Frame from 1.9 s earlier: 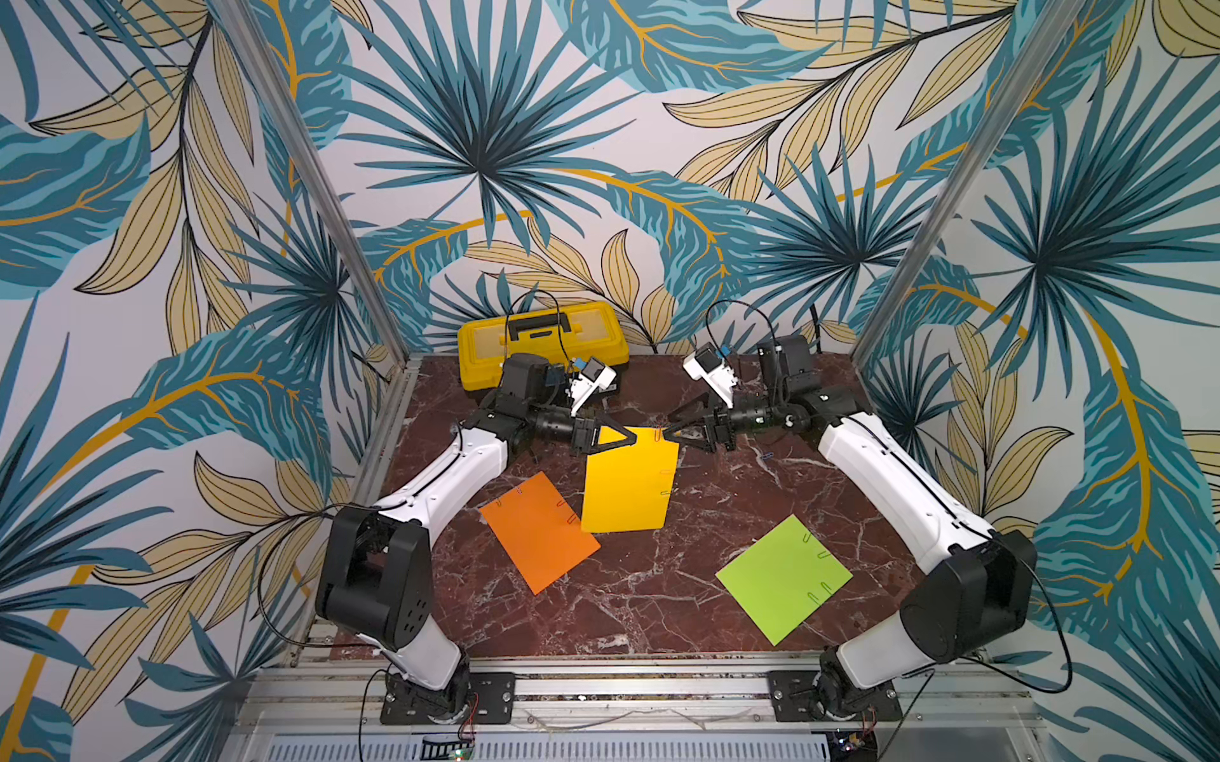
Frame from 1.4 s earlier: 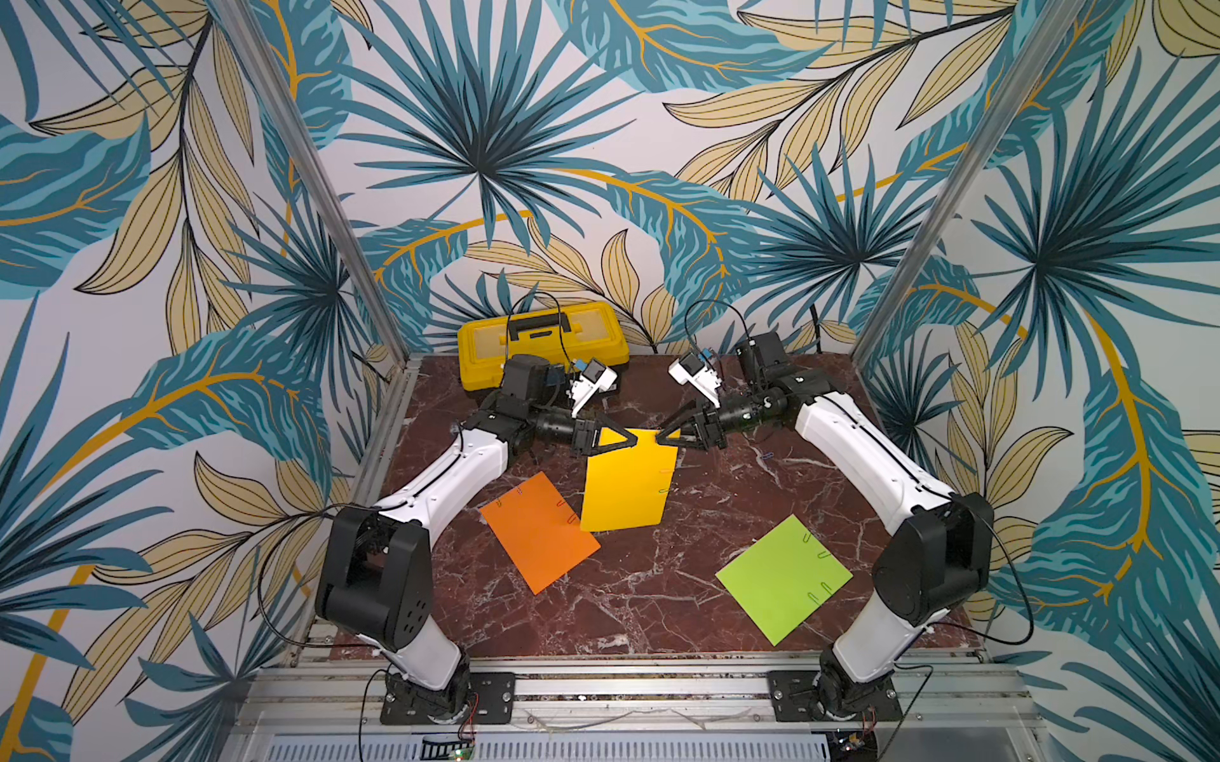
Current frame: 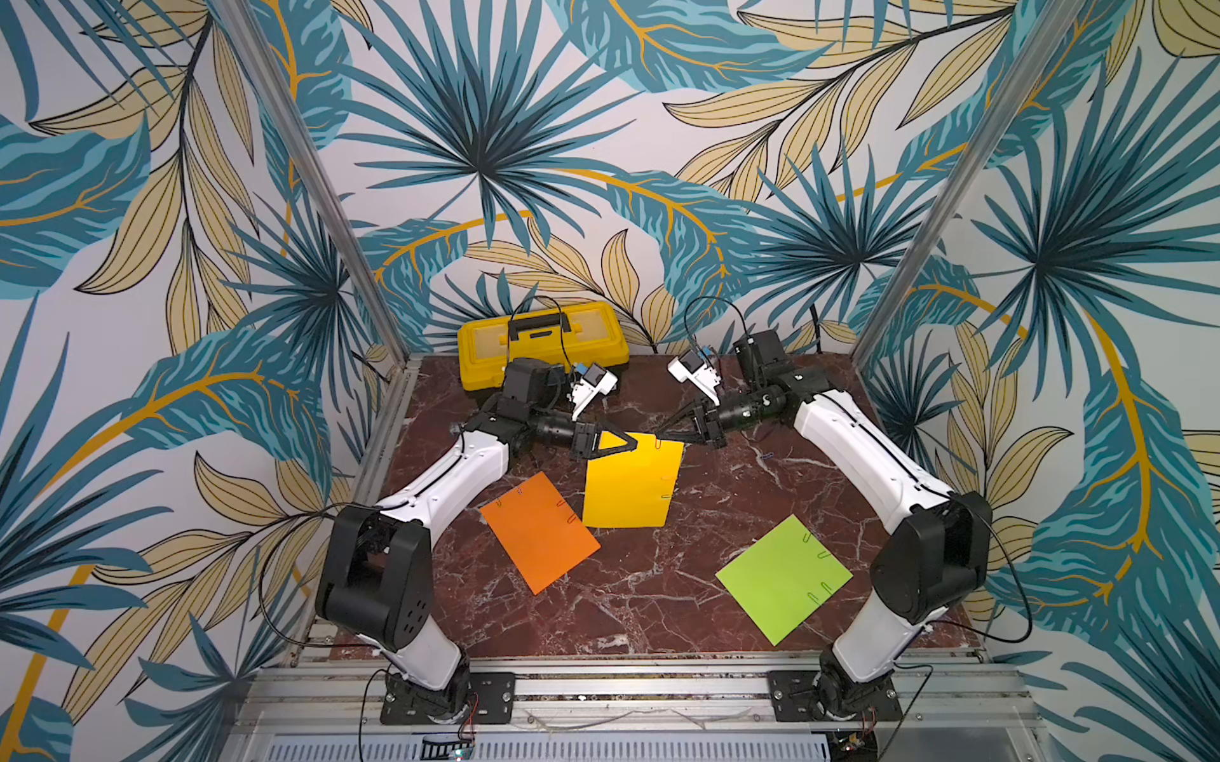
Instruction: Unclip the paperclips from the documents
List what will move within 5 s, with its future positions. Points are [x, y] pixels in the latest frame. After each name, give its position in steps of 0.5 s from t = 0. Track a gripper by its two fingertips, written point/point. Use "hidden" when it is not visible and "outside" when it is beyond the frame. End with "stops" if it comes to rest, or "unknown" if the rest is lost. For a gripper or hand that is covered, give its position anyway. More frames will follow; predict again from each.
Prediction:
paperclip: [658, 442] [657, 443] [656, 444] [655, 444] [654, 444] [652, 438] [654, 428] [666, 416] [702, 414] [750, 429] [766, 451]
robot's right gripper: [657, 434]/[657, 433] [656, 435]/[656, 435] [655, 433]/[655, 433] [655, 433]/[655, 433] [654, 433]/[654, 432] [655, 429]/[655, 429] [656, 426]/[656, 425] [661, 410]/[661, 410] [700, 406]/[700, 406] [756, 430]/[756, 430] [768, 451]/[768, 451]

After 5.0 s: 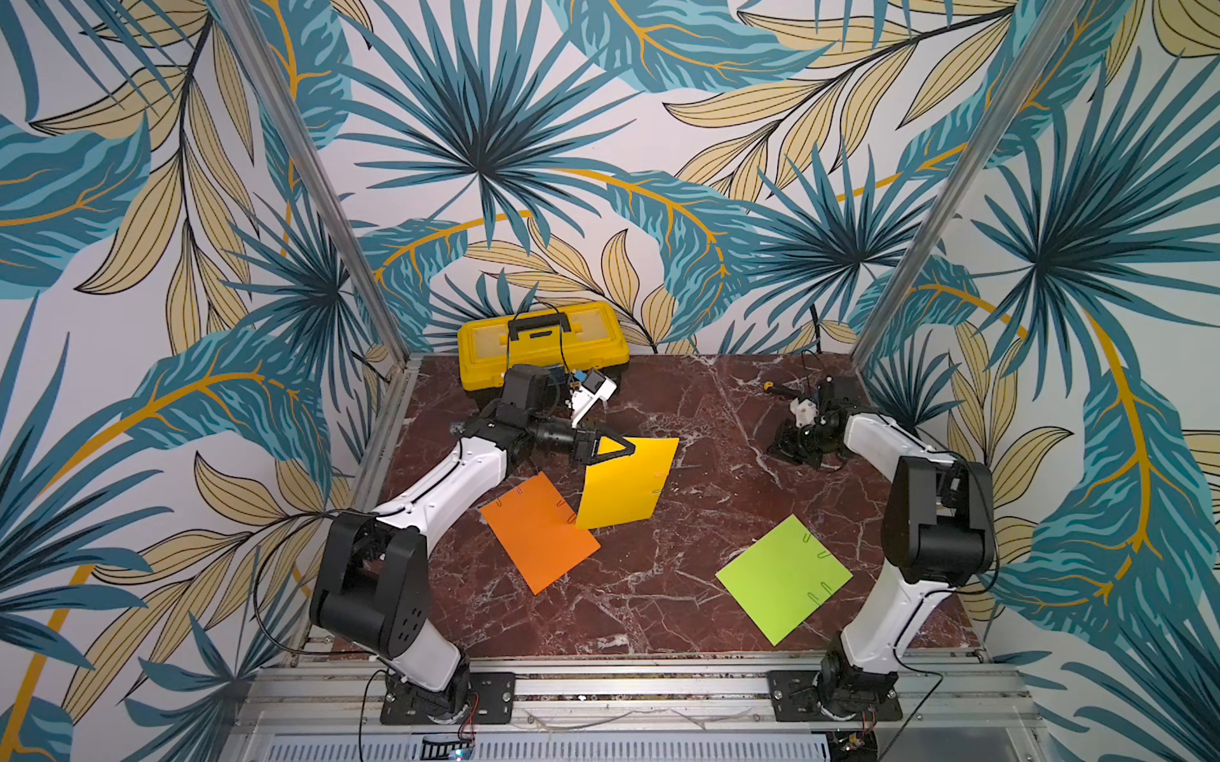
yellow paper sheet: [625, 480] [627, 484] [625, 480] [632, 469] [642, 457] [652, 459] [653, 460] [655, 453] [657, 434] stops
paperclip: [658, 476] [661, 478] [658, 476] [670, 461] [681, 448] [692, 453] [692, 457] [693, 453] [694, 439] stops
paperclip: [652, 491] [656, 497] [652, 491] [664, 478] [673, 467] [686, 474] [687, 478] [688, 473] [687, 458] stops
robot's left gripper: [634, 450]/[634, 450] [634, 449]/[634, 450] [634, 449]/[634, 449] [636, 441]/[636, 441] [647, 424]/[647, 424] stops
robot's right gripper: [768, 451]/[768, 451] [768, 466]/[770, 467] [767, 465]/[775, 470] [752, 434]/[769, 439] [704, 445]/[716, 432] [682, 442]/[688, 426] [680, 432]/[680, 432] [680, 425]/[680, 425] [688, 405]/[688, 405] [689, 393]/[689, 393] [691, 403]/[695, 394]

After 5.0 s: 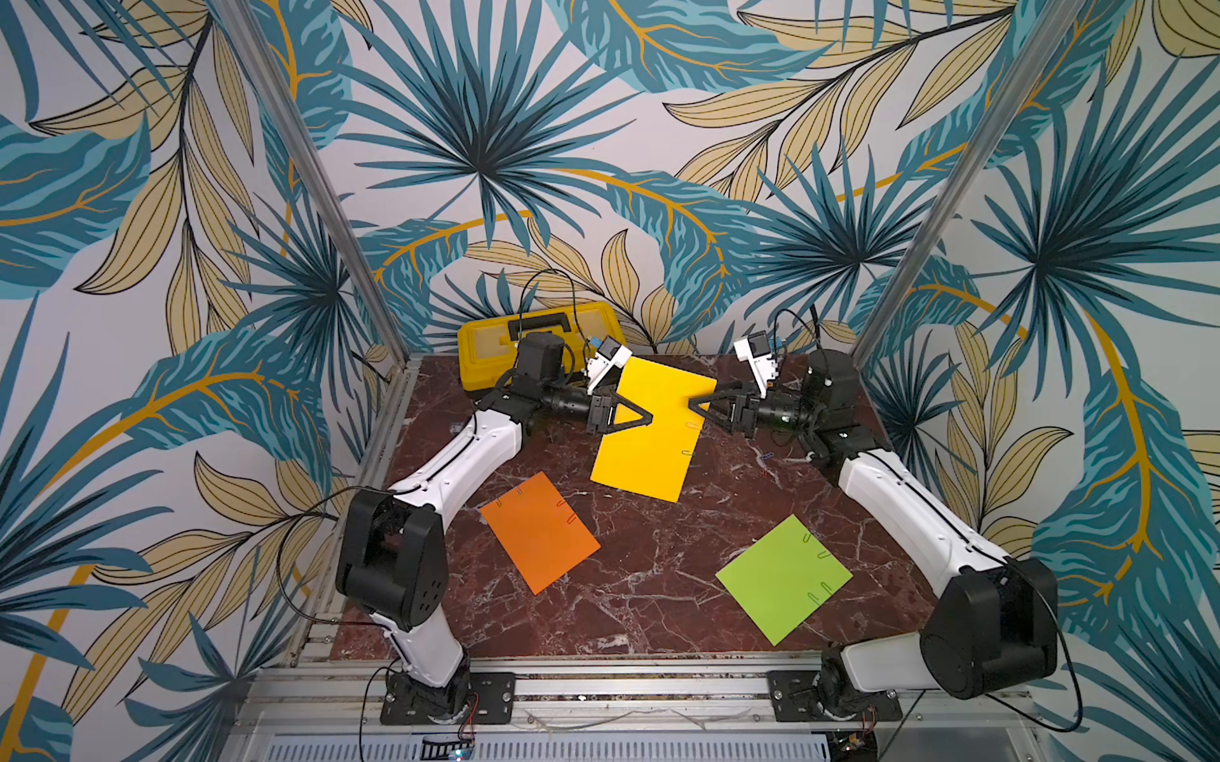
robot's right gripper: [691, 403]/[695, 394] [689, 426]/[693, 418] [689, 426]/[690, 421] [685, 423]/[685, 419] [686, 418]/[685, 416] [686, 424]/[686, 423] stops

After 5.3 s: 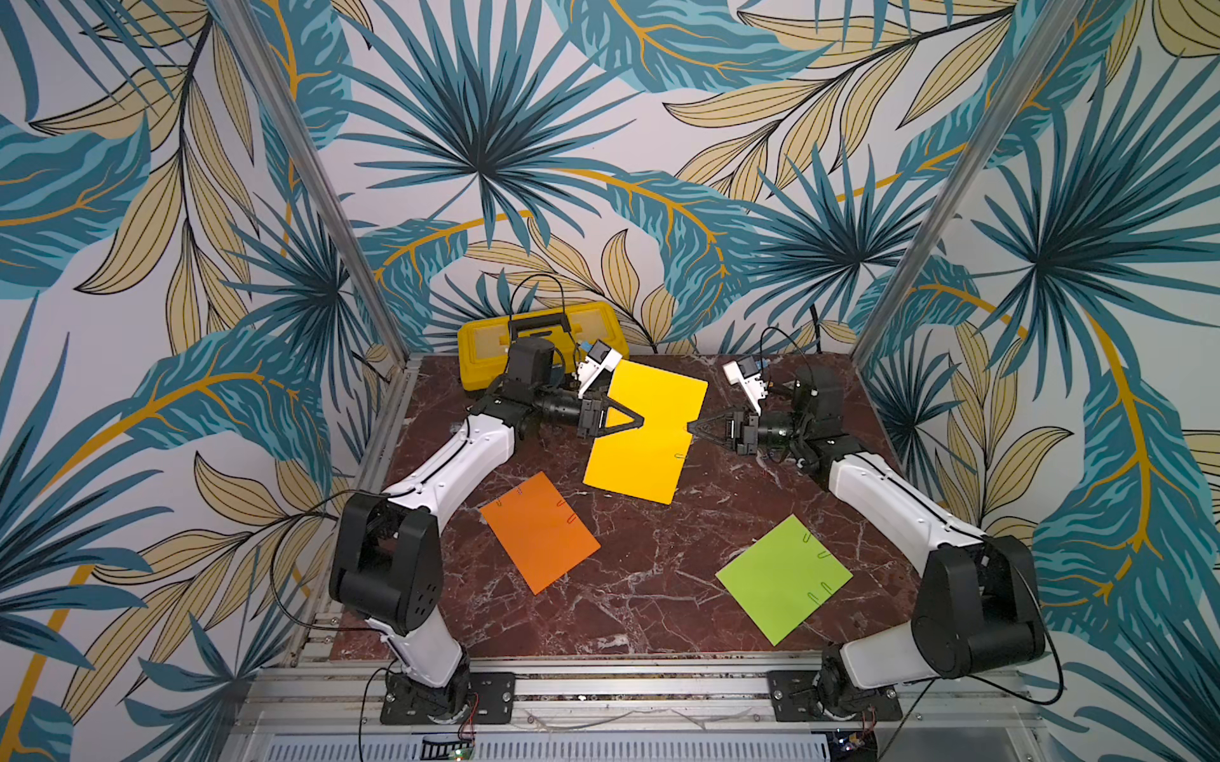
paperclip: [686, 429] [692, 431] [715, 436] [741, 457] [751, 474] stops
robot's right gripper: [690, 427]/[690, 427] [694, 431]/[694, 431] [716, 433]/[717, 433] [744, 462]/[744, 462] [753, 471]/[755, 471] [756, 476]/[762, 479] [752, 473]/[768, 480] [743, 453]/[757, 458] [709, 435]/[717, 431] [688, 431]/[692, 425] [687, 429]/[687, 428]

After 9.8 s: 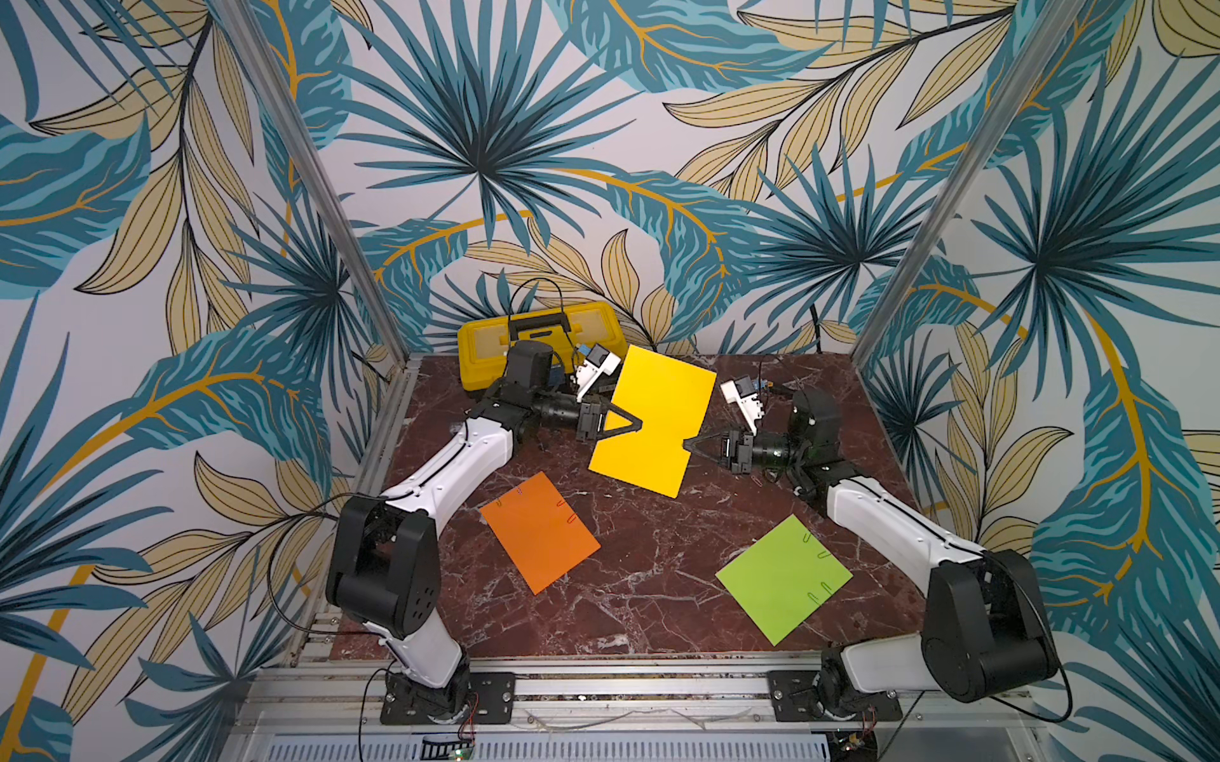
paperclip: [686, 446] [686, 446] [686, 446] [689, 446] [691, 446] [694, 448] [701, 454] [729, 475] [747, 488] stops
robot's right gripper: [686, 444]/[686, 444] [687, 445]/[687, 445] [687, 445]/[687, 445] [688, 446]/[688, 446] [690, 446]/[690, 445] [695, 445]/[695, 445] [704, 450]/[705, 450] [736, 473]/[736, 473] [749, 489]/[750, 490] [749, 491]/[756, 494] [747, 486]/[761, 492]

